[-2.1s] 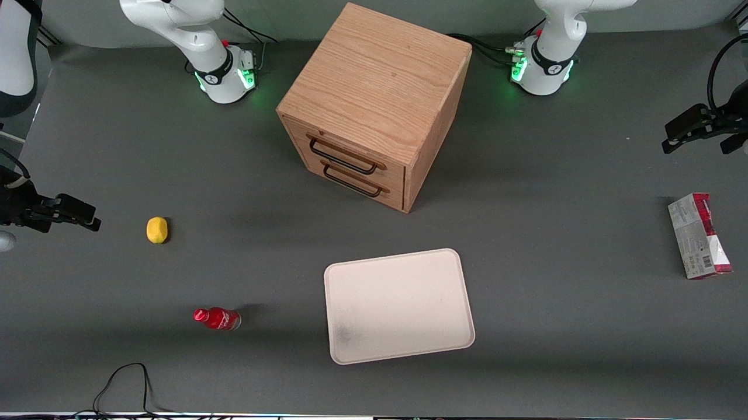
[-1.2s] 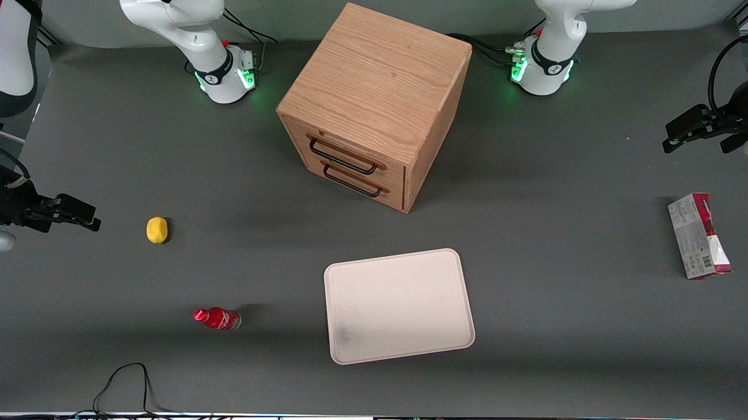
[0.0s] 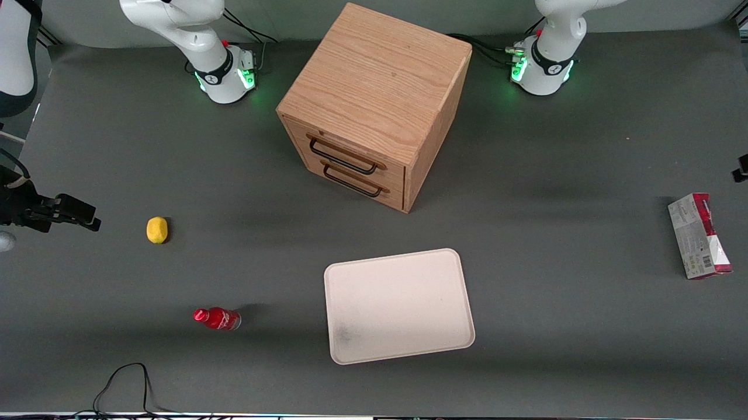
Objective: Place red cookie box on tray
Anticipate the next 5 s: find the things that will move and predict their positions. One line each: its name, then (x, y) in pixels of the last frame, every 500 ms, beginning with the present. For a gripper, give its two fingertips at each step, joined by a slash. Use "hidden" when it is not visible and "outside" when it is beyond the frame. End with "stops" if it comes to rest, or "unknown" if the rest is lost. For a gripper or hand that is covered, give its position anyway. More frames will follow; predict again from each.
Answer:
red and white cookie box: (699, 236) (699, 236) (699, 236) (699, 236) (699, 236) (699, 236) (699, 236) (699, 236) (698, 236) (713, 221) (744, 191)
gripper: (737, 177)/outside outside outside outside (747, 228)/outside (716, 242)/outside (694, 247)/(729, 245) (691, 247)/(718, 245) (700, 246)/(704, 246) (717, 240)/(720, 239) outside

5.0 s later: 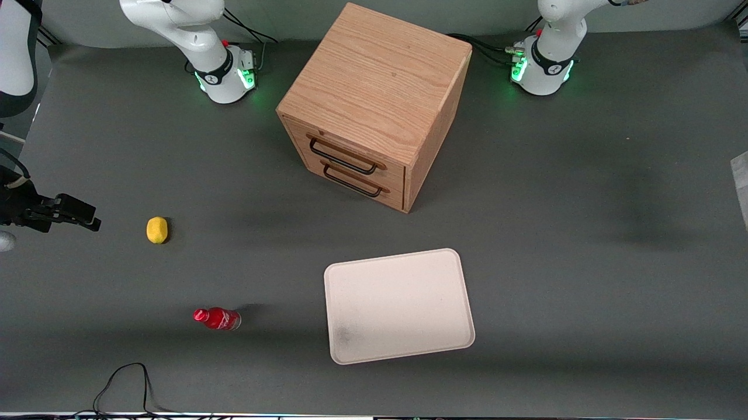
red and white cookie box: (744, 190) hidden (716, 213) (628, 218) (531, 223) (489, 233) (469, 247) (461, 263) (455, 271) (450, 278) (451, 282)
gripper: outside outside (724, 221)/(728, 222) (621, 232)/(624, 231) (531, 233)/(534, 232) (480, 245)/(483, 244) (477, 256)/(479, 255) (467, 276)/(469, 275) (453, 282)/(455, 282) (449, 289)/(451, 288) (451, 292)/(453, 292)

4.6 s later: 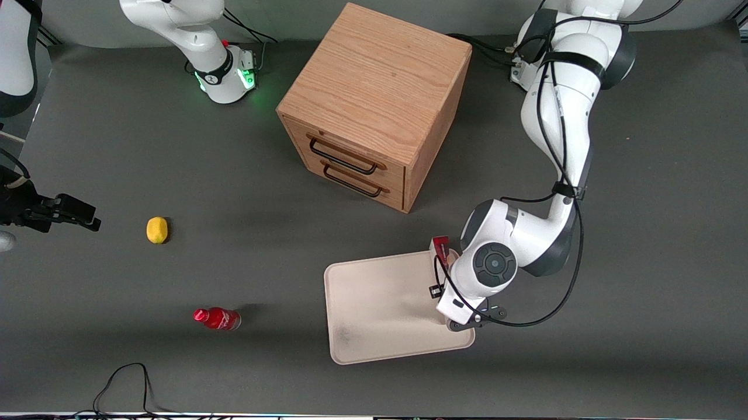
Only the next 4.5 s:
gripper: (449, 290)/(451, 290) (453, 294)/(455, 293) (454, 296)/(463, 294) (446, 298)/(478, 290) (457, 276)/(493, 266) (512, 226)/(559, 213) (638, 181)/(696, 175) (685, 170)/(746, 169) (677, 173)/(736, 173) (672, 169)/(730, 171)

